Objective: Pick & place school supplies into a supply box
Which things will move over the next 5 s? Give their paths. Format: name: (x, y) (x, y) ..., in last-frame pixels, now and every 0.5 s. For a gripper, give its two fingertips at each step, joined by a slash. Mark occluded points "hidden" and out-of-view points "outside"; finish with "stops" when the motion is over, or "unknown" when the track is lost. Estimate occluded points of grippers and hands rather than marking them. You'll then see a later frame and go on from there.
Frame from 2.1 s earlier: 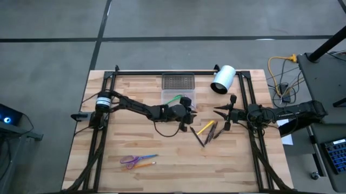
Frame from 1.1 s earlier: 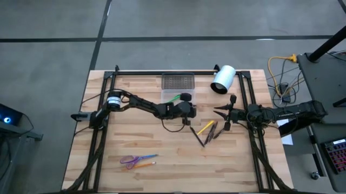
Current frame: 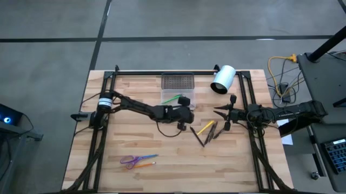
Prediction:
green pen: (171, 100) (171, 100) hidden hidden hidden hidden hidden hidden hidden hidden (176, 105)
robot's left gripper: (193, 110)/(192, 112) (189, 108)/(189, 110) (187, 104)/(187, 105) (190, 102)/(188, 105) (191, 98)/(189, 102) (190, 99)/(190, 99) (186, 94)/(186, 94) (186, 92)/(185, 95) (187, 93)/(186, 97) (180, 103)/(179, 107) (176, 113)/(175, 117)

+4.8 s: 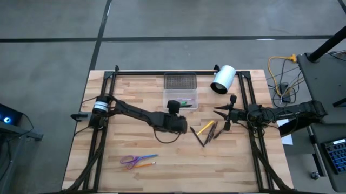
purple and blue scissors: (137, 160) (137, 160) (137, 160) (137, 160) (137, 160) (137, 160) (138, 159) (145, 148) (157, 131) (168, 114) (173, 104)
robot's left gripper: (177, 109)/(177, 113) (169, 124)/(169, 129) (160, 144)/(160, 150) (149, 156)/(149, 162) (144, 155)/(144, 161) (142, 155)/(143, 161) (143, 157)/(143, 158) (146, 152)/(146, 153) (160, 132)/(160, 133) (174, 114)/(173, 115) (181, 105)/(181, 106)

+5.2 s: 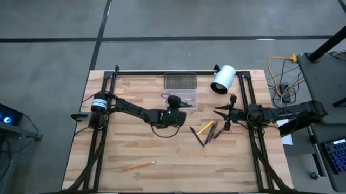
robot's left gripper: (180, 101)/(180, 102) (181, 97)/(181, 98) (182, 97)/(182, 99) (182, 97)/(182, 101) (187, 107)/(186, 110) (197, 109)/(196, 113) (198, 109)/(197, 112) (196, 109)/(195, 112) (194, 110)/(193, 113) (181, 126)/(180, 130) (163, 145)/(163, 149)

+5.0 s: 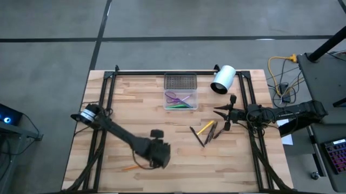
orange pencil: (138, 166) (138, 166) (138, 166) (138, 166) (138, 166) (138, 165) (139, 164) hidden hidden (172, 131) hidden
robot's left gripper: (163, 145)/(163, 149) (155, 160)/(156, 164) (156, 161)/(156, 165) (155, 161)/(155, 165) (154, 161)/(154, 165) (154, 161)/(155, 165) (156, 163)/(156, 163) (164, 158)/(164, 158) (179, 145)/(179, 145) (185, 135)/(185, 135) (190, 126)/(190, 126)

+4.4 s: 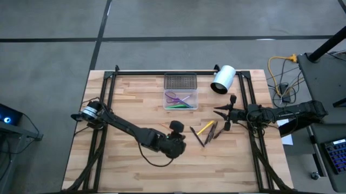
orange pencil: (172, 131) hidden hidden hidden (181, 101) (181, 100) stops
robot's left gripper: (185, 137)/(185, 137) (190, 127)/(190, 127) (190, 117)/(190, 117) (192, 108)/(192, 108) (192, 105)/(192, 105) (192, 105)/(192, 105) (194, 104)/(194, 104) (194, 99)/(194, 99) stops

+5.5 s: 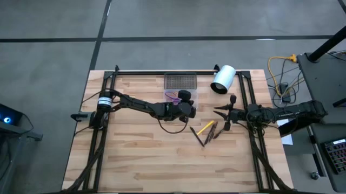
robot's left gripper: (193, 101)/(193, 101) (190, 97)/(190, 98) (190, 102)/(190, 102) (187, 103)/(187, 103) (187, 102)/(187, 103) (187, 100)/(187, 102) (191, 113)/(191, 114) (192, 123)/(191, 124) (189, 123)/(189, 125) (185, 125)/(184, 126) (179, 124)/(178, 125)

